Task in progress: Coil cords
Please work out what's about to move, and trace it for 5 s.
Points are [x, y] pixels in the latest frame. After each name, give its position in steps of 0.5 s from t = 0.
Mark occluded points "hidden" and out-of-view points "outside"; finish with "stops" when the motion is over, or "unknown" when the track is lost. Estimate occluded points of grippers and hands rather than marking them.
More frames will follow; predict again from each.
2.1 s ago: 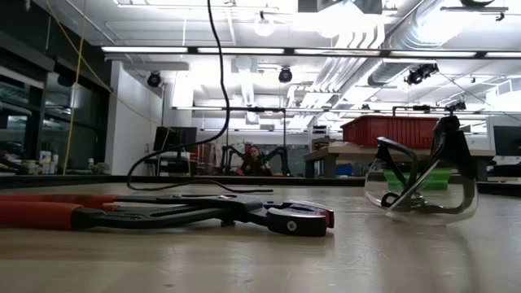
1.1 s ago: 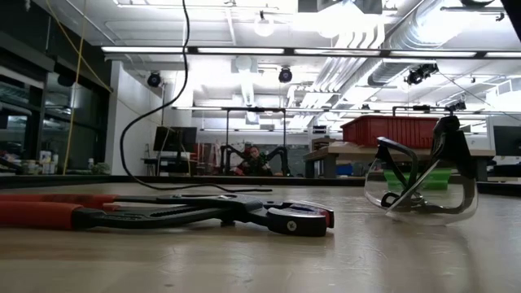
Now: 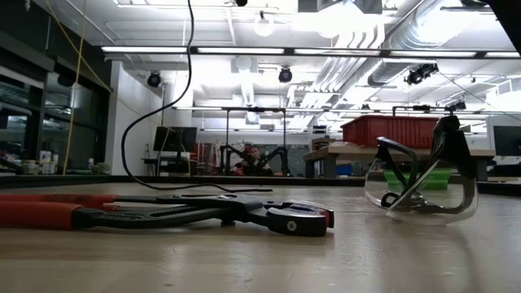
black cord: [168, 110] [174, 109] [190, 105] [198, 103] [195, 103] [192, 103] [231, 103] [243, 103] [211, 106] [203, 106] [218, 106]

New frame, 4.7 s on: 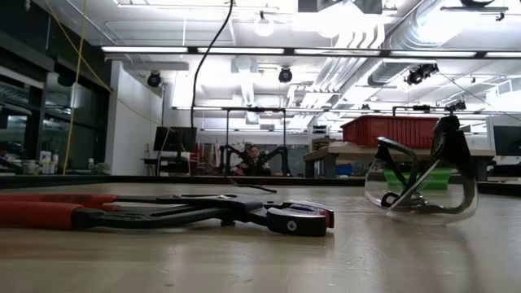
black cord: [205, 106] [227, 106] [229, 105] [217, 105] [201, 108] [201, 108] [205, 109] [200, 109] [203, 109] [210, 108] [233, 112]

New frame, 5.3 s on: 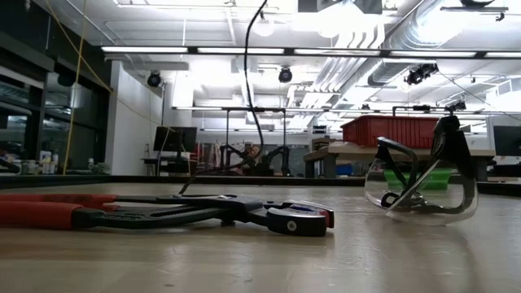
black cord: [247, 115] [267, 113] [259, 106] [246, 95] [234, 83] [239, 82] [221, 77] [245, 77] [268, 77] [282, 77] [287, 78]

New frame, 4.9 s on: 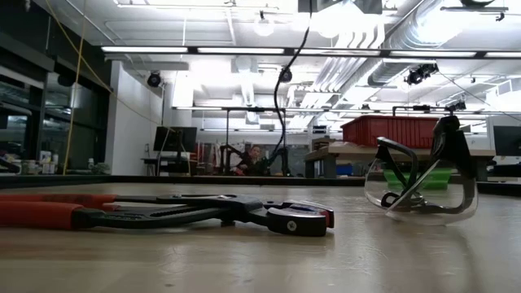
black cord: [284, 78] [300, 79] [283, 81] [277, 77] [256, 67] [252, 63] [250, 56] [254, 53] [271, 43] [290, 33] [307, 28]

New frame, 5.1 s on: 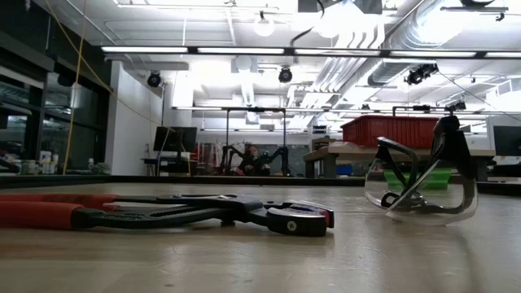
black cord: [310, 28] [307, 29] [293, 19] hidden hidden hidden hidden [190, 7] [201, 10] [200, 7] hidden

